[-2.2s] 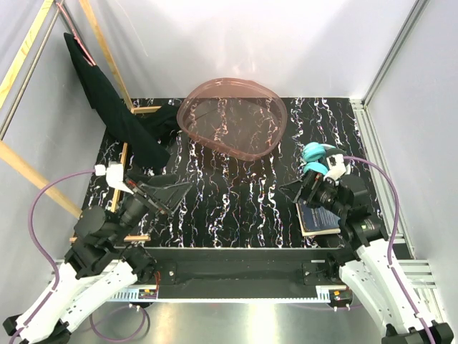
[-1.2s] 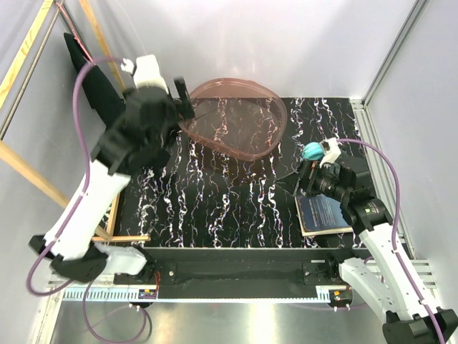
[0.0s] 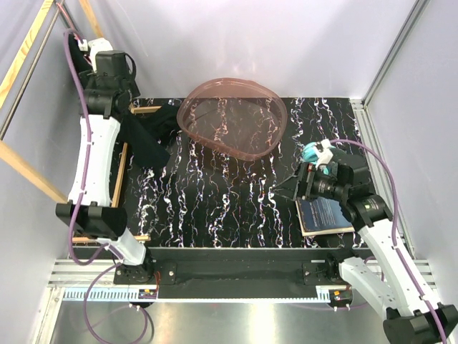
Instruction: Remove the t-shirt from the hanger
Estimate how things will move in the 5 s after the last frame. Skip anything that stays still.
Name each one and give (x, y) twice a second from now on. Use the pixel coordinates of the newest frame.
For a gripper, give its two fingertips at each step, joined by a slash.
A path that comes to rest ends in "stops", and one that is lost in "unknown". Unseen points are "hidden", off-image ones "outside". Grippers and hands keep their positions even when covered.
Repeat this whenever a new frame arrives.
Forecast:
black t-shirt: (126, 116) (125, 115) (123, 113) (117, 107) (113, 100) (132, 119) (157, 152) (161, 166) (184, 173) (214, 182) (224, 192)
pink wire hanger: (82, 47) (81, 49) (80, 49) (78, 47) (79, 43) (109, 65) (142, 99) (149, 112) (177, 125) (224, 143) (244, 153)
robot's left gripper: (102, 98)/(124, 90) (108, 94)/(113, 92) (98, 95)/(99, 95) (90, 91)/(90, 91) (80, 79)/(80, 79) (117, 108)/(117, 108) (148, 139)/(149, 139) (145, 164)/(145, 164) (164, 176)/(164, 176) (201, 185)/(201, 185) (220, 195)/(220, 195)
robot's right gripper: (272, 190)/(285, 191) (268, 200)/(281, 200) (270, 196)/(284, 193) (270, 195)/(283, 192) (269, 195)/(283, 193) (269, 196)/(283, 193) (269, 194)/(283, 193) (266, 189)/(281, 190) (272, 183)/(289, 184) (280, 176)/(299, 174) (258, 155)/(276, 147)

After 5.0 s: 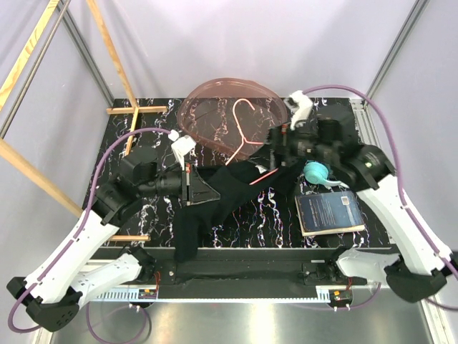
pink wire hanger: (245, 154) (243, 155) (239, 156) (240, 159) (249, 160) (259, 157) (264, 155) (264, 158) (258, 165) (254, 181) (269, 198)
robot's left gripper: (220, 195)/(221, 195) (218, 197)/(218, 197) (214, 199)/(215, 199) (213, 201)/(213, 201) (190, 190)/(206, 199) (187, 199)/(201, 208) (184, 197)/(184, 197) (143, 192)/(143, 192) (134, 197)/(134, 197) (167, 185)/(167, 185) (201, 166)/(201, 166)
robot's right gripper: (251, 157)/(269, 148) (230, 151)/(253, 139) (217, 149)/(241, 139) (232, 143)/(232, 143) (250, 139)/(250, 139) (263, 135)/(263, 135) (264, 134)/(264, 134) (279, 137)/(279, 137) (283, 144)/(283, 144) (228, 155)/(228, 155) (279, 152)/(279, 152)

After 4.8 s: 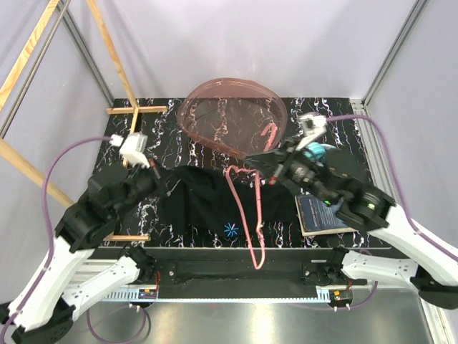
pink wire hanger: (253, 198) (306, 198) (306, 211) (277, 207) (258, 188) (262, 181) (267, 178) (273, 172) (276, 161) (221, 123) (169, 83)
robot's left gripper: (184, 173)/(184, 173) (244, 164)/(244, 164) (230, 165)/(247, 171) (241, 199)/(244, 206) (273, 228)/(278, 233) (277, 229)/(282, 232) (284, 232)/(287, 233) (282, 233)/(282, 233) (271, 221)/(271, 221) (240, 192)/(240, 192) (213, 133)/(213, 133)
robot's right gripper: (248, 155)/(248, 155) (311, 161)/(311, 161) (303, 173)/(303, 173) (257, 174)/(257, 174) (249, 154)/(249, 154) (262, 145)/(262, 145) (268, 143)/(268, 143) (268, 143)/(276, 140) (269, 164)/(293, 156) (300, 191)/(318, 178) (311, 194)/(330, 185)

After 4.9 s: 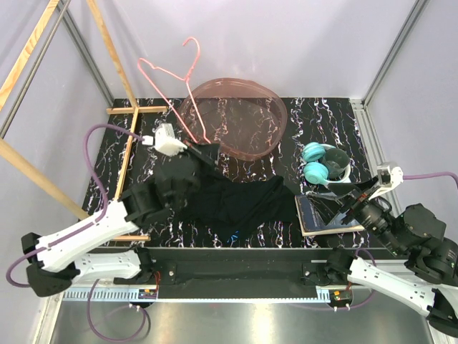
pink wire hanger: (177, 91) (128, 69) (74, 52) (86, 56) (79, 52) (76, 51) (75, 55) (76, 59) (94, 54) (132, 70) (193, 101)
robot's left gripper: (218, 144)/(218, 144) (187, 96)/(187, 95) (150, 85)/(150, 84) (155, 79)/(155, 79) (150, 71)/(150, 71) (148, 73)/(148, 73) (146, 74)/(146, 74) (147, 73)/(147, 73) (164, 70)/(164, 69) (190, 101)/(190, 101) (229, 153)/(229, 153)
robot's right gripper: (308, 193)/(327, 183) (317, 198)/(335, 190) (326, 198)/(345, 190) (328, 196)/(348, 189) (330, 196)/(351, 188) (330, 196)/(351, 188) (331, 195)/(351, 188) (332, 195)/(353, 188) (329, 195)/(350, 188) (259, 169)/(284, 159) (231, 132)/(251, 125)

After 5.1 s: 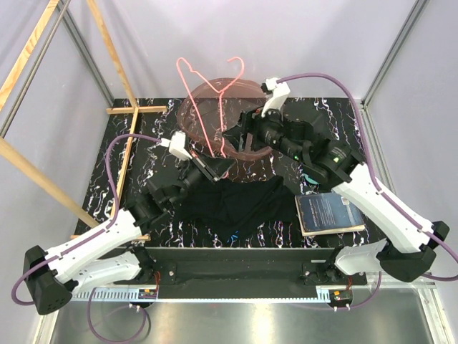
pink wire hanger: (211, 110) (215, 112) (212, 119) (216, 135) (220, 146) (220, 150) (213, 138) (208, 133) (205, 132) (205, 128) (197, 119)
robot's left gripper: (234, 160)/(234, 160) (239, 165)/(239, 165) (233, 173)/(239, 171) (239, 156)/(243, 155) (234, 150)/(238, 148) (242, 148)/(242, 148) (237, 132)/(237, 131) (229, 127)/(229, 127) (230, 130)/(230, 130) (242, 138)/(242, 137) (238, 126)/(238, 126)
robot's right gripper: (224, 133)/(242, 126) (223, 142)/(230, 140) (230, 140)/(230, 140) (237, 160)/(237, 160) (243, 171)/(243, 171) (242, 175)/(242, 175) (250, 177)/(269, 163) (257, 180)/(266, 170) (258, 172)/(258, 172) (254, 170)/(254, 170) (254, 167)/(273, 155)

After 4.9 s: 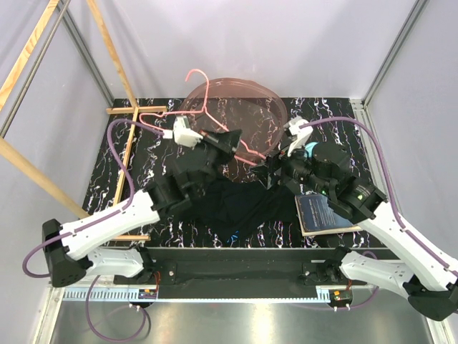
pink wire hanger: (203, 123) (151, 83) (108, 73) (88, 75) (79, 79) (73, 83) (70, 90) (75, 84) stops
robot's left gripper: (239, 130)/(239, 129) (189, 76)/(189, 76) (143, 59)/(143, 59) (120, 58)/(120, 57) (117, 71)/(117, 71) (109, 73)/(109, 73) (109, 79)/(109, 79) (111, 87)/(113, 73) (118, 106)/(124, 81) (194, 155)/(211, 144) (236, 202)/(256, 216)
robot's right gripper: (252, 168)/(271, 156) (280, 176)/(301, 168) (283, 182)/(304, 173) (284, 183)/(305, 174) (283, 183)/(305, 174) (284, 183)/(306, 174) (283, 184)/(304, 174) (283, 184)/(305, 175) (281, 190)/(301, 180) (274, 201)/(294, 195) (275, 206)/(295, 201)

